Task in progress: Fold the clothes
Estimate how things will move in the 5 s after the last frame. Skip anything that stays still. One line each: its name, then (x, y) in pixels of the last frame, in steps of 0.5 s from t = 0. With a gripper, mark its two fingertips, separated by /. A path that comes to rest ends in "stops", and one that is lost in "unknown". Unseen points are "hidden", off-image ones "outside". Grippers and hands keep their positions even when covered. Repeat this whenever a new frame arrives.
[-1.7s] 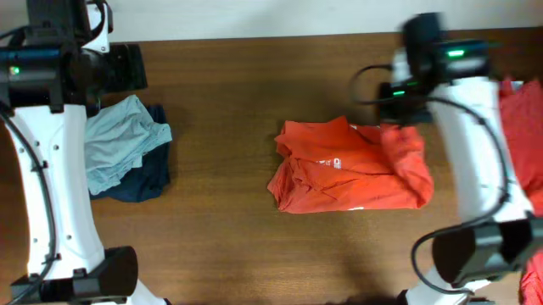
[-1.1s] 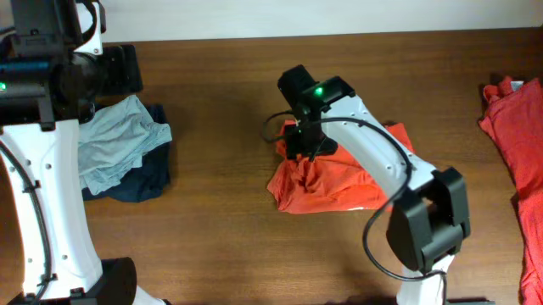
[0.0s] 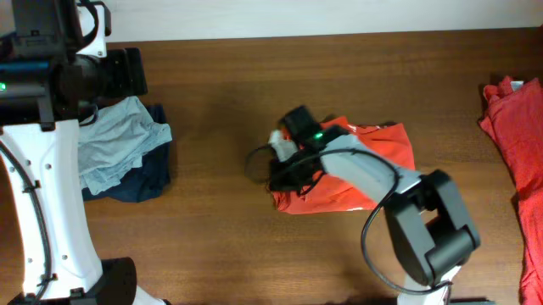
orange-red soccer T-shirt: (343, 168) (343, 168) (343, 168) (343, 168) (343, 168) (343, 168) (339, 171) (333, 174) (327, 175) stops
robot's left gripper: (100, 76)/(147, 72) (145, 81)/(187, 86) (242, 116)/(271, 128) (260, 154)/(286, 161) (288, 186)/(314, 189) (292, 184)/(313, 186) (291, 200)/(291, 200) (281, 190)/(281, 190) (264, 198)/(264, 198) (240, 188)/(262, 193) (262, 132)/(281, 138)
robot's right gripper: (267, 190)/(268, 190) (321, 160)/(338, 162) (355, 189)/(379, 196) (375, 171)/(404, 184) (382, 173)/(410, 187) (382, 172)/(410, 185) (382, 172)/(410, 185) (386, 172)/(387, 172) (380, 174)/(380, 174) (377, 175)/(378, 175) (374, 165)/(379, 167)

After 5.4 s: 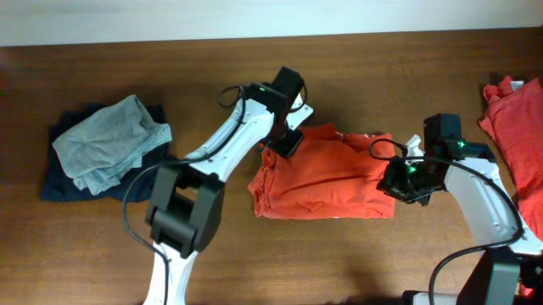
orange-red soccer T-shirt: (323, 175) (323, 175) (319, 172) (312, 169) (304, 166) (304, 166) (315, 173) (318, 176) stops
robot's left gripper: (279, 143)/(293, 152) (286, 149)/(286, 149) (274, 143)/(274, 143) (272, 142)/(272, 142) (265, 139)/(265, 139) (267, 139)/(267, 139) (269, 137)/(269, 137) (252, 127)/(263, 131) (232, 118)/(244, 120) (279, 209)/(293, 215) (273, 194)/(287, 201)
robot's right gripper: (378, 187)/(384, 191) (379, 189)/(386, 193) (380, 204)/(380, 204) (402, 215)/(402, 215) (372, 190)/(375, 192) (343, 192)/(344, 192) (363, 205)/(363, 205) (364, 202)/(364, 202) (360, 165)/(378, 169) (349, 152)/(368, 157) (342, 144)/(355, 149)

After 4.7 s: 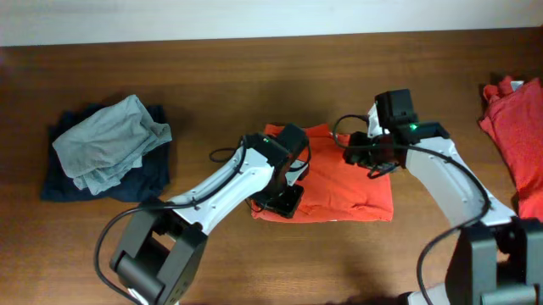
orange-red soccer T-shirt: (319, 176) (320, 176) (321, 177) (322, 169) (325, 161) (324, 162) (321, 165) (315, 167) (308, 169) (305, 170) (303, 170)
robot's left gripper: (278, 209)/(292, 215) (274, 190)/(285, 195) (270, 207)/(270, 207) (264, 213)/(264, 213) (260, 192)/(271, 197) (271, 173)/(287, 181) (273, 188)/(273, 188) (251, 193)/(251, 193) (248, 186)/(256, 189) (273, 136)/(274, 137) (260, 142)/(260, 142)
robot's right gripper: (344, 154)/(362, 160) (341, 145)/(349, 148) (340, 153)/(343, 155) (338, 142)/(339, 143) (341, 138)/(341, 138) (340, 140)/(340, 140) (339, 142)/(340, 142) (338, 143)/(338, 143) (325, 120)/(334, 126) (345, 153)/(346, 153) (351, 190)/(351, 190)

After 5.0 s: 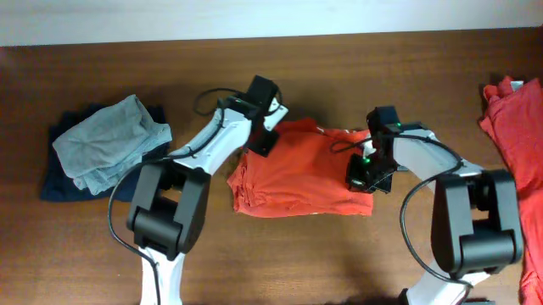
orange-red soccer T-shirt: (303, 170) (304, 172) (305, 173) (303, 173) (306, 176) (306, 176) (306, 176) (303, 180) (300, 180) (302, 182) (311, 185)
robot's left gripper: (260, 142)/(260, 142) (217, 133)/(217, 133) (269, 138)/(269, 138) (261, 165)/(261, 165) (221, 162)/(221, 162) (255, 155)/(255, 155) (254, 194)/(254, 194) (243, 198)/(243, 198) (246, 163)/(257, 166) (234, 123)/(252, 128) (228, 118)/(247, 124)
robot's right gripper: (351, 190)/(351, 190) (354, 196)/(354, 196) (349, 188)/(350, 188) (350, 208)/(350, 208) (364, 221)/(364, 221) (356, 186)/(356, 186) (352, 164)/(352, 164) (391, 158)/(392, 158) (366, 173)/(388, 185) (348, 182)/(364, 191) (369, 196)/(369, 196)

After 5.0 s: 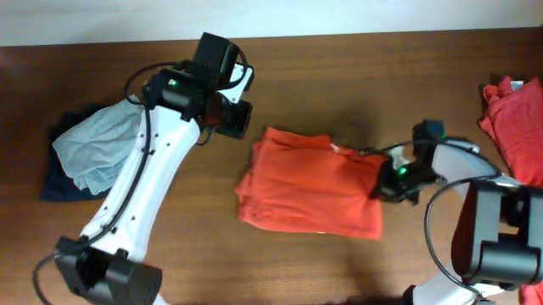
orange-red soccer T-shirt: (311, 185) (352, 180) (322, 191) (322, 189) (321, 189) (309, 189) (303, 187) stops
robot's left gripper: (228, 118)/(247, 124) (209, 108)/(232, 113) (200, 105)/(224, 110) (198, 104)/(224, 110) (197, 102)/(223, 108) (196, 102)/(223, 108) (196, 102)/(223, 108) (194, 97)/(224, 104) (258, 119)/(264, 121) (274, 170)/(276, 171) (236, 170)/(238, 171)
robot's right gripper: (369, 196)/(369, 196) (380, 156)/(380, 156) (313, 181)/(314, 180) (315, 187)/(316, 187) (341, 161)/(341, 161) (287, 185)/(287, 185) (280, 201)/(290, 196) (284, 195)/(308, 187) (330, 175)/(334, 175) (329, 205)/(330, 205) (348, 215)/(349, 215)

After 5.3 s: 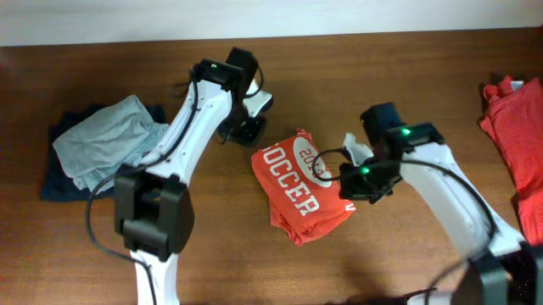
robot's left gripper: (248, 141)/(256, 144) (259, 133)/(268, 137) (260, 141)/(269, 144) (245, 111)/(266, 117) (243, 111)/(267, 118) (236, 124)/(260, 129) (200, 131)/(222, 132) (204, 161)/(231, 163) (236, 188)/(265, 180) (233, 193)/(264, 178) (229, 195)/(260, 179)
robot's right gripper: (340, 196)/(340, 196) (296, 210)/(296, 210) (303, 246)/(304, 246) (301, 217)/(301, 217) (321, 210)/(321, 210) (327, 209)/(327, 209) (327, 201)/(328, 201) (327, 199)/(327, 199) (318, 189)/(319, 189) (303, 198)/(303, 198) (300, 191)/(310, 193)

